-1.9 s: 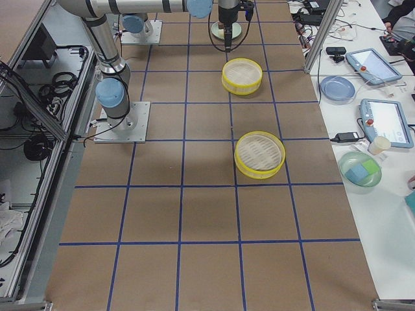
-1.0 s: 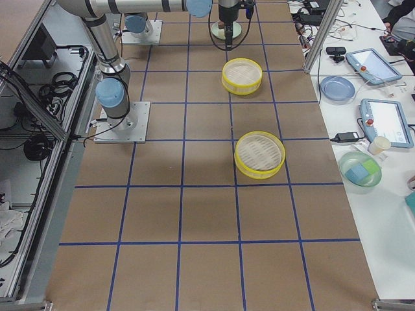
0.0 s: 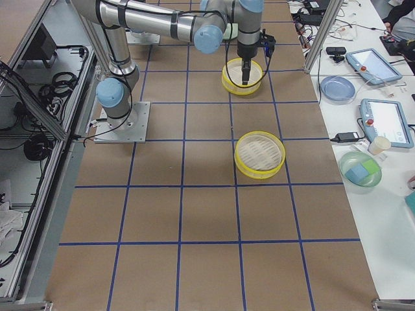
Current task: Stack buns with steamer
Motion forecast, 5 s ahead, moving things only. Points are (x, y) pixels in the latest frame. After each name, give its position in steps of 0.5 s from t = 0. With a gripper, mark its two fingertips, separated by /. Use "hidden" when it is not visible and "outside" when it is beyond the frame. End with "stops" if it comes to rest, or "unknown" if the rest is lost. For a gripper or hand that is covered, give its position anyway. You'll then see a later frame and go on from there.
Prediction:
yellow steamer tray: (259, 155) (259, 155) (259, 155) (259, 155) (259, 155) (261, 154) (262, 143) (263, 121) (264, 99) (261, 70) (256, 65)
white bun: hidden hidden (223, 31) (229, 27) (234, 23) (241, 32) (244, 39) hidden hidden hidden hidden
robot's left gripper: (222, 17)/(221, 24) (221, 25)/(221, 30) (220, 29)/(220, 34) (221, 31)/(221, 33) (231, 22)/(231, 23) (242, 27)/(242, 28) (242, 48)/(242, 48) (237, 60)/(239, 61) (239, 51)/(245, 53) (245, 23)/(250, 28) (240, 7)/(244, 13)
robot's right gripper: (246, 71)/(245, 86) (261, 124)/(260, 141) (264, 153)/(263, 171) (265, 161)/(264, 179) (263, 168)/(263, 179) (263, 172)/(264, 175) (264, 166)/(264, 168) (264, 148)/(264, 149) (265, 116)/(265, 117) (258, 84)/(258, 85) (252, 69)/(251, 70)

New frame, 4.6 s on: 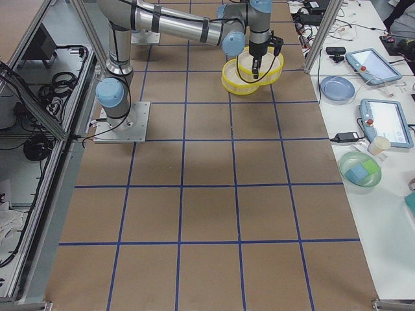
yellow steamer tray: (260, 65) (255, 65) (251, 65) (247, 66) (245, 66) stops
robot's left gripper: (244, 19)/(249, 25) (239, 6)/(243, 12) (233, 9)/(235, 16) (225, 18)/(227, 25) (222, 22)/(223, 29) (222, 25)/(223, 30) (227, 24)/(227, 25) (239, 21)/(239, 22) (244, 28)/(245, 29) (245, 44)/(246, 44) (244, 52)/(247, 53)
robot's right gripper: (257, 79)/(256, 80) (251, 70)/(251, 71) (245, 76)/(244, 77) (242, 78)/(241, 79) (239, 78)/(239, 79) (239, 78)/(238, 79) (242, 69)/(238, 79) (241, 53)/(236, 65) (230, 39)/(226, 51) (229, 32)/(226, 46) (232, 30)/(230, 44)

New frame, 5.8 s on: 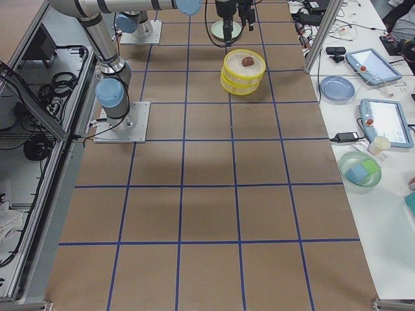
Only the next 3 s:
robot's left gripper: (244, 26)/(251, 30) outside/(242, 3) outside outside outside outside outside

